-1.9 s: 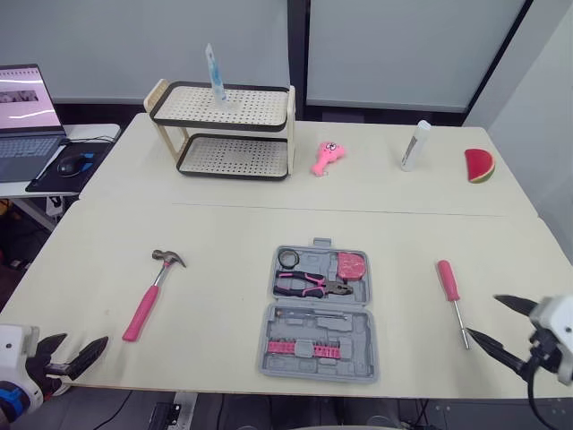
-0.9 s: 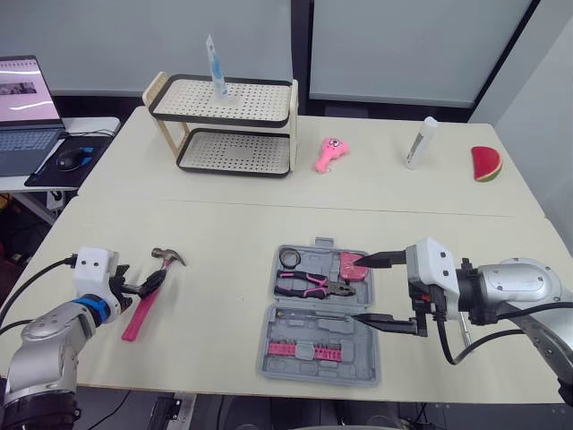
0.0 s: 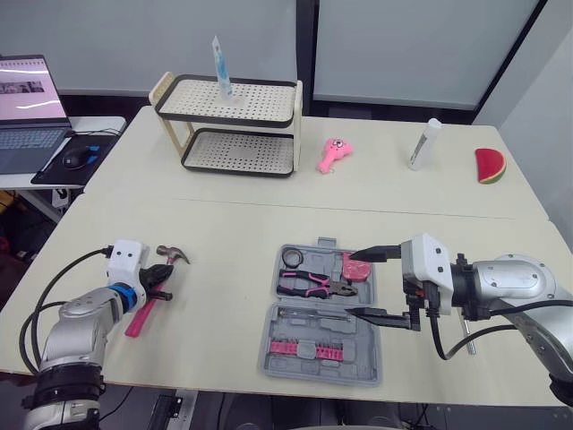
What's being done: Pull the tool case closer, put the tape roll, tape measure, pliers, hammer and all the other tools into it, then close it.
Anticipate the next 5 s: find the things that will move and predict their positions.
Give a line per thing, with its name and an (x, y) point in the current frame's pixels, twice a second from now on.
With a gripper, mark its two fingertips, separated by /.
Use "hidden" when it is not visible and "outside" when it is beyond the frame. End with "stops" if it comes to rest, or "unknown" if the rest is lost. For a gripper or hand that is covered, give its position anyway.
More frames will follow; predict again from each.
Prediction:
pink-handled hammer: (157, 290) (167, 293) (229, 303) (293, 316) (319, 327) (321, 331) stops
left gripper: (167, 266)/(174, 267) (184, 269)/(189, 271) (254, 287)/(258, 294) (318, 310)/(321, 317) (346, 326)/(348, 332) (349, 330)/(351, 335) (348, 325)/(351, 344) (348, 316)/(351, 344) (330, 321)/(332, 331) (325, 324)/(326, 329) (324, 326)/(326, 331)
right gripper: (345, 310)/(348, 257) (354, 304)/(362, 253) (385, 319)/(396, 269) (405, 341)/(414, 290) (414, 351)/(423, 300) (415, 353)/(424, 302) (415, 353)/(423, 303) (412, 351)/(421, 300) (405, 350)/(414, 298) stops

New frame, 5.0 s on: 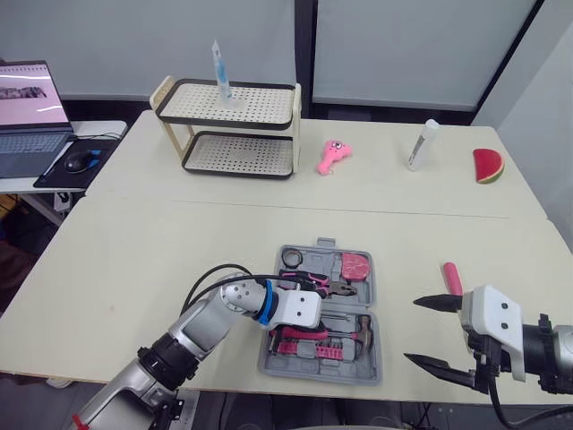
pink-handled screwdriver: (457, 301) (457, 301) (456, 300) (456, 300) (456, 300) (456, 300) (457, 300) (459, 300) (428, 312) (373, 336) (314, 367)
left gripper: (324, 326)/(326, 331) (272, 320)/(284, 328) (219, 313)/(242, 325) (167, 306)/(201, 322) (218, 279)/(238, 313) (269, 253)/(275, 303) (296, 255)/(296, 311) (295, 257)/(295, 311) (264, 288)/(258, 344) (235, 322)/(223, 381) (229, 329)/(215, 389)
right gripper: (404, 354)/(413, 302) (437, 350)/(456, 310) (470, 347)/(500, 318) (503, 343)/(543, 326) (474, 321)/(513, 308) (445, 299)/(483, 290) (443, 295)/(471, 292) (449, 295)/(463, 294) (419, 313)/(425, 305) (364, 342)/(367, 328) (310, 374)/(312, 362)

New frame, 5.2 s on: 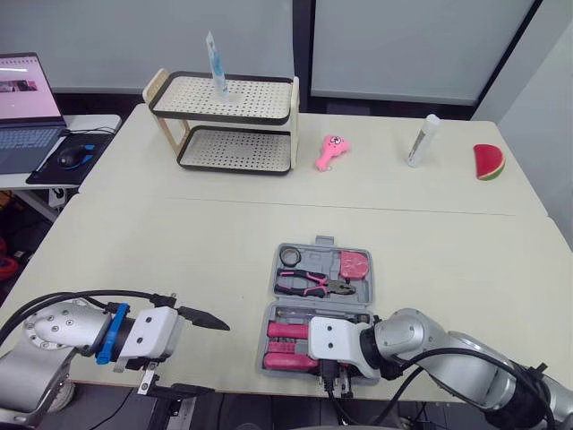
pink-handled screwdriver: (312, 364) (312, 364) (312, 365) (312, 365) (312, 365) (312, 365) (312, 365) (314, 368) (316, 373) (316, 378) (316, 379)
left gripper: (231, 329)/(216, 390) (232, 328)/(217, 389) (232, 320)/(221, 379) (230, 304)/(226, 357) (228, 288)/(232, 335) (242, 292)/(245, 310) (261, 298)/(263, 301) (271, 302)/(273, 304) (276, 304)/(277, 307) (277, 308)/(278, 311) (277, 310)/(278, 312)
right gripper: (307, 371)/(310, 357) (304, 372)/(307, 352) (305, 368)/(309, 343) (318, 351)/(321, 336) (331, 335)/(333, 329) (363, 317)/(364, 314) (372, 310)/(374, 307) (367, 311)/(369, 308) (365, 312)/(367, 309) stops

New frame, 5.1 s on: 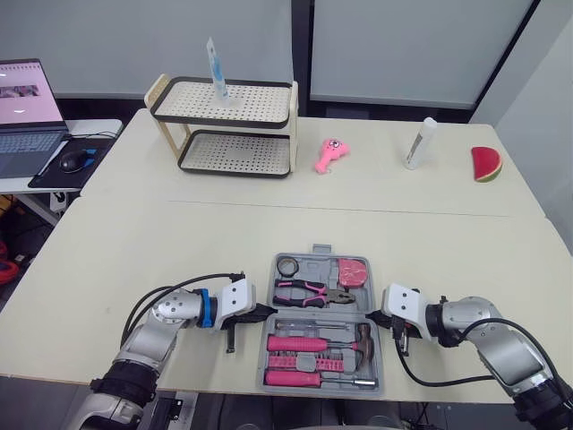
pink-handled hammer: (321, 345) (321, 345) (321, 345) (321, 345) (321, 345) (321, 345) (321, 345) (314, 345) (310, 345) stops
pink-handled screwdriver: (316, 380) (316, 380) (316, 380) (316, 380) (316, 380) (316, 380) (316, 380) (310, 381) (307, 382) stops
grey tool case: (321, 326) (321, 326) (321, 326) (321, 326) (321, 326) (321, 326) (321, 326) (313, 326) (310, 325) stops
left gripper: (277, 310)/(278, 313) (261, 302)/(262, 305) (274, 324)/(275, 327) (302, 355)/(303, 360) (307, 361)/(308, 365) (307, 362)/(308, 366) (306, 363)/(307, 367) (301, 365)/(301, 369) (297, 367)/(297, 371) (295, 368)/(295, 372) (293, 368)/(293, 373)
right gripper: (365, 316)/(367, 314) (381, 314)/(383, 311) (390, 311)/(392, 309) (390, 310)/(392, 307) (390, 300)/(394, 294) (376, 280)/(383, 275) (346, 273)/(355, 277) (333, 270)/(344, 274) (328, 265)/(340, 265) (324, 263)/(340, 252) (322, 269)/(342, 247)

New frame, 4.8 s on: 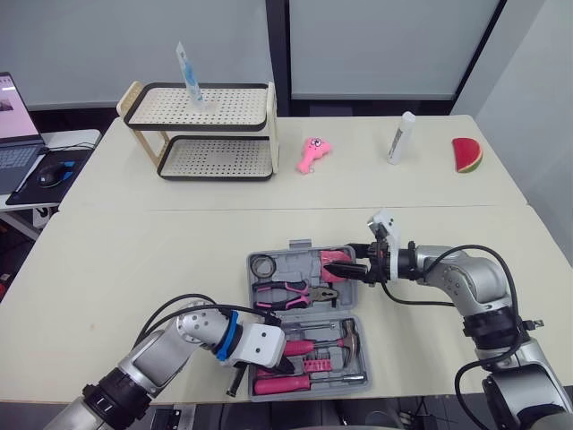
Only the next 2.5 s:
grey tool case: (306, 323) (305, 325) (308, 331) (314, 354) stops
left gripper: (294, 368)/(294, 373) (292, 368)/(292, 373) (249, 355)/(250, 359) (202, 354)/(202, 358) (238, 344)/(238, 349) (260, 338)/(259, 344)
right gripper: (323, 266)/(344, 245) (321, 274)/(340, 248) (329, 302)/(343, 262) (398, 383)/(391, 326) (386, 366)/(383, 338) (378, 355)/(378, 346)

